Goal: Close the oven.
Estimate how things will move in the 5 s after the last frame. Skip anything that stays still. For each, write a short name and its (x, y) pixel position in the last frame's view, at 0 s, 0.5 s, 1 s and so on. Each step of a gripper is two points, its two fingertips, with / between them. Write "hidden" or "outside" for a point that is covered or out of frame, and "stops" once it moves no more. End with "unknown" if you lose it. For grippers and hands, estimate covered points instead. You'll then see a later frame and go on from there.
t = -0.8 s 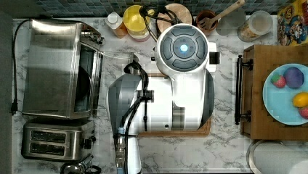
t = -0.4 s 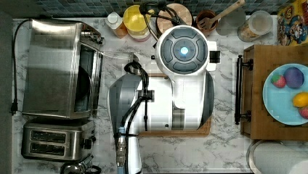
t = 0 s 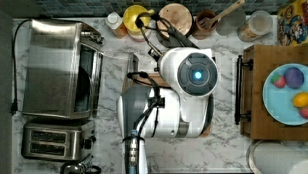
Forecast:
glass toaster oven door: (116, 86) (116, 86) (116, 86) (116, 86) (116, 86) (116, 86) (116, 86) (116, 86) (116, 86) (115, 85) (109, 84)
gripper: (167, 63)/(163, 59) (165, 77)/(161, 75) (159, 85)/(156, 85) (155, 83)/(152, 83) (148, 89)/(145, 89) (145, 90)/(142, 90) (139, 89)/(137, 89) (139, 87)/(136, 86) (138, 87)/(135, 86) (134, 85)/(131, 85) (120, 82)/(116, 82)

